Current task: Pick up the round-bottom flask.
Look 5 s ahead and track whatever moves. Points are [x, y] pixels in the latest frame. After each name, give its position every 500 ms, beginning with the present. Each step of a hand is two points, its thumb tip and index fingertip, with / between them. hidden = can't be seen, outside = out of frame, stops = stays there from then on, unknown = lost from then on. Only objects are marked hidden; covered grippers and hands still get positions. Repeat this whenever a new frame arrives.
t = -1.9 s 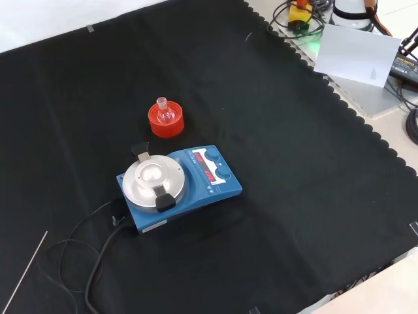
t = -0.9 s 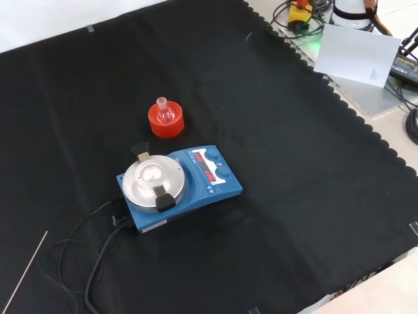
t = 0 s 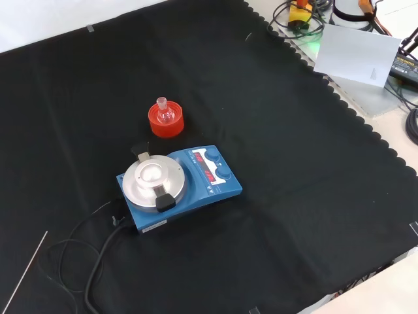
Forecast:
white robot hand: outside outside outside [167, 59]/[134, 56] [167, 71]/[135, 70] [167, 84]/[137, 84] [170, 90]/[140, 90] [172, 96]/[143, 97] [173, 99]/[144, 100] [172, 102]/[144, 102] [172, 104]/[146, 104]

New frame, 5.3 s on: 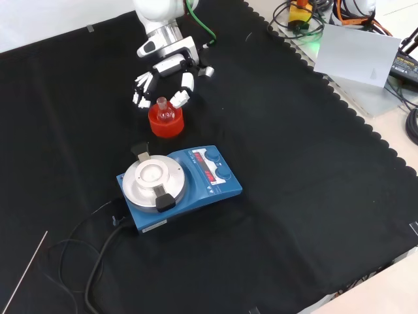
white robot hand: [173, 105]/[147, 105] [174, 107]/[150, 108] [173, 108]/[152, 107] [172, 107]/[152, 107] [170, 105]/[155, 105] [170, 105]/[156, 104] [169, 106]/[153, 105] [171, 107]/[150, 105] [170, 108]/[153, 108] [171, 106]/[154, 105] [171, 103]/[156, 101]

